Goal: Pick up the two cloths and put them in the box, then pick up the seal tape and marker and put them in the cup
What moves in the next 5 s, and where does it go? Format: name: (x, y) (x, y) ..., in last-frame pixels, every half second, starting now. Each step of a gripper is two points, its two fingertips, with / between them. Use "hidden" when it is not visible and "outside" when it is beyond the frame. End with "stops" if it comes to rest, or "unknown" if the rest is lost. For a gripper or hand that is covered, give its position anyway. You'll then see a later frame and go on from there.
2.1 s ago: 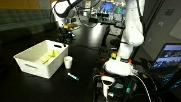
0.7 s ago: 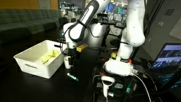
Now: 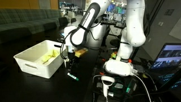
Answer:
gripper: (77, 67)/(71, 73) (75, 72)/(68, 78) (76, 80)/(68, 87) (77, 82)/(70, 90) (76, 79)/(69, 87) (75, 74)/(68, 80) (74, 70)/(68, 76) (74, 70)/(68, 76) (74, 71)/(69, 78) (74, 73)/(68, 79) (73, 74)/(69, 80)

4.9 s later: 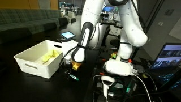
green and white marker: (73, 77) (73, 77) (73, 77) (73, 77) (73, 77) (73, 75) (72, 70) (70, 65) (69, 61) (68, 58) (67, 55)
gripper: (74, 74)/(69, 80) (73, 75)/(69, 80) (73, 75)/(69, 79) (73, 75)/(70, 79) (72, 76)/(71, 78) (72, 75)/(71, 76) (71, 69)/(71, 71) (69, 64)/(68, 65) (67, 60)/(66, 61) (67, 57)/(65, 58) (66, 54)/(65, 54)

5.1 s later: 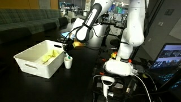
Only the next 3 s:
green and white marker: (66, 54) (68, 53) (67, 56) (68, 59) (68, 61) stops
gripper: (66, 53)/(65, 54) (67, 52)/(66, 52) (67, 55)/(65, 55) (68, 58)/(67, 58) (72, 54)/(67, 54) (80, 54)/(72, 55) (86, 55)/(80, 58)

